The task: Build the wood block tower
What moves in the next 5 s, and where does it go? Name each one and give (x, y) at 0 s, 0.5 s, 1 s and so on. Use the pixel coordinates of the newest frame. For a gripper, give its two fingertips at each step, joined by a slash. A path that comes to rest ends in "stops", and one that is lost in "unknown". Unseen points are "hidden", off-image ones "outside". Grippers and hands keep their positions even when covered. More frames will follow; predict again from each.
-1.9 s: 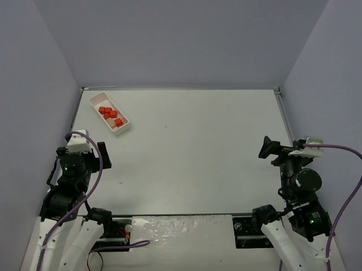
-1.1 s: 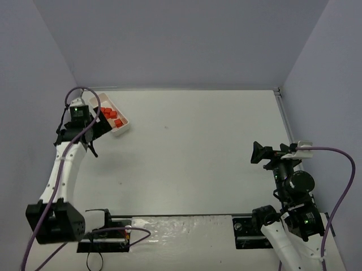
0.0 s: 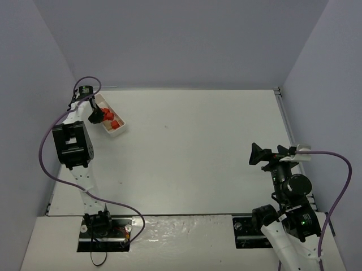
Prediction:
white plastic tray: (107, 115) (116, 129) (133, 148) (138, 149) (143, 142) (142, 145) (138, 143) (139, 145) (146, 144) (151, 143) (152, 143)
red cube with white mark: (101, 111) hidden hidden (145, 133) (150, 126) (150, 128) (145, 129) (146, 131) (154, 130) (160, 129) (163, 128)
red cube: (110, 116) (117, 130) hidden hidden hidden hidden hidden hidden hidden hidden hidden
red roof-shaped block: (106, 111) (118, 124) hidden hidden (149, 131) (148, 133) hidden hidden hidden hidden hidden
red cube: (115, 124) (116, 139) (133, 152) hidden hidden hidden hidden hidden hidden hidden hidden
red wedge block: (117, 127) (116, 146) (130, 164) hidden hidden hidden hidden hidden hidden hidden hidden
plain wood rectangular block: (108, 125) (110, 139) (130, 157) hidden hidden hidden hidden hidden hidden hidden hidden
plain wood rectangular block: (119, 122) (123, 141) hidden hidden hidden hidden hidden hidden hidden hidden hidden
robot's left gripper: (101, 121)/(101, 121) (106, 128)/(106, 128) (124, 145)/(125, 145) (130, 147)/(130, 147) (139, 142)/(139, 142) (144, 142)/(144, 142) (138, 143)/(138, 143) (138, 145)/(138, 145) (140, 141)/(140, 141) (148, 139)/(148, 139) (140, 138)/(140, 138)

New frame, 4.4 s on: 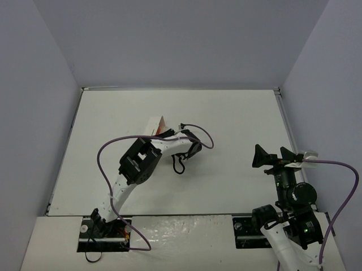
white plastic tray: (150, 143) (152, 143) (153, 143) (154, 142) (155, 144) (153, 145) (150, 142) (149, 137) (160, 128) stops
red cube with white mark: (159, 129) (162, 128) (165, 127) (168, 127) (178, 130) (186, 132) hidden hidden hidden hidden hidden
red wedge block: hidden hidden hidden (153, 166) (154, 167) (156, 172) (157, 181) stops
robot's left gripper: (148, 139)/(148, 139) (142, 140)/(142, 140) (145, 137)/(146, 137) (150, 136)/(150, 137) (145, 138)/(145, 138) (147, 140)/(147, 140) (145, 136)/(145, 136) (141, 133)/(141, 133) (154, 126)/(154, 126) (152, 129)/(152, 129) (152, 132)/(152, 132)

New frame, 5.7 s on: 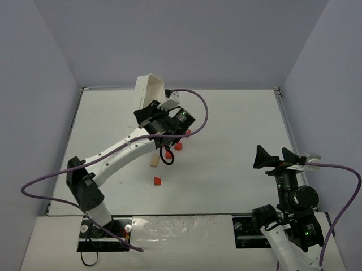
white plastic tray: (147, 104) (162, 117) (169, 113) (172, 112) (174, 112) (169, 110) (156, 106) (137, 106) (116, 110) (102, 112) (102, 112)
plain wood rectangular block: hidden hidden (154, 139) hidden hidden hidden hidden (163, 154) stops
robot's left gripper: (137, 113)/(138, 113) (144, 115)/(145, 115) (165, 119)/(165, 120) (174, 110)/(174, 110) (167, 112)/(167, 112) (161, 112)/(161, 112) (161, 114)/(161, 114) (123, 102)/(123, 102) (102, 112)/(102, 113) (92, 112)/(99, 112) (79, 77)/(101, 73)
robot's right gripper: (259, 145)/(281, 147) (258, 145)/(280, 147) (256, 145)/(278, 146) (256, 144)/(278, 146) (256, 144)/(278, 146) (256, 145)/(278, 146) (256, 145)/(278, 146) (254, 145)/(275, 146) (247, 144)/(269, 144) (242, 145)/(263, 144) (231, 130)/(252, 129)

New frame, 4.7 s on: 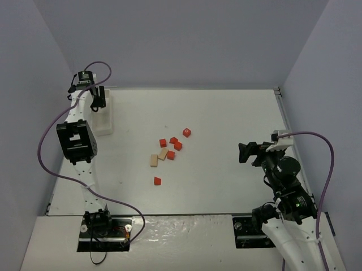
red cube with white mark: (187, 133) (187, 133) (187, 133) (187, 133) (187, 133) (187, 132) (202, 134) (225, 139) (224, 141) stops
robot's left gripper: (87, 108)/(101, 107) (85, 78)/(110, 75) (95, 138)/(118, 138) (97, 148)/(119, 148) (97, 148)/(119, 148) (97, 148)/(119, 148) (98, 148)/(119, 148) (99, 148)/(121, 148) stops
robot's right gripper: (240, 144)/(261, 142) (220, 127)/(240, 125) (194, 133)/(208, 126) (184, 132)/(193, 124) (183, 132)/(189, 127) (183, 133)/(187, 129) (201, 129)/(204, 127) (222, 137)/(226, 136) (221, 139)/(226, 138) (221, 140)/(225, 140) (218, 140)/(228, 139)

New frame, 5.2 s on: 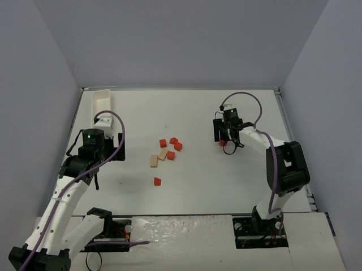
red cube: (178, 146) (178, 146) (178, 146) (179, 147) (184, 146) (199, 146) (213, 146) (215, 145) stops
robot's right gripper: (217, 138)/(228, 136) (184, 132)/(194, 125) (174, 147)/(181, 140) (174, 148)/(179, 142) (181, 144)/(184, 142) (207, 143)/(211, 142) (211, 143)/(215, 142) (213, 142)/(217, 141) stops

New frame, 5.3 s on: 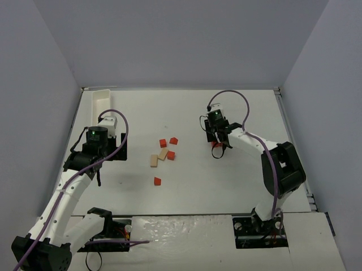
robot's right gripper: (212, 137)/(218, 136) (205, 138)/(211, 136) (201, 146)/(207, 145) (201, 146)/(207, 145) (203, 145)/(209, 144) (204, 144)/(210, 143) (205, 143)/(210, 142) (205, 142)/(211, 142) (206, 142)/(212, 141) (198, 137)/(204, 136) (168, 143)/(179, 134)

